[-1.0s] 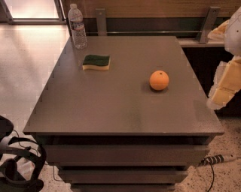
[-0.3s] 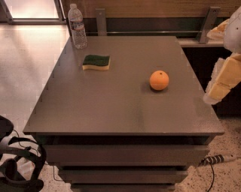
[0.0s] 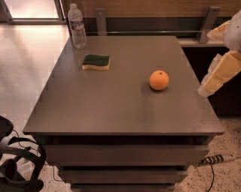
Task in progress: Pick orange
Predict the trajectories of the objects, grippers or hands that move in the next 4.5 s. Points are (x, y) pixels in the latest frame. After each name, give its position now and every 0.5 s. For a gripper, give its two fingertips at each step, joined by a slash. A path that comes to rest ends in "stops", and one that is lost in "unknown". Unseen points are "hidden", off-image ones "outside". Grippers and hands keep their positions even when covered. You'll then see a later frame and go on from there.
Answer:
robot gripper: (201, 93)/(207, 35) (181, 88)/(193, 43) (167, 89)/(181, 51) (158, 94)/(176, 58) (151, 96)/(174, 61) (148, 96)/(172, 62) (146, 94)/(168, 64) (146, 89)/(162, 68) (146, 85)/(156, 71) (146, 85)/(155, 72)

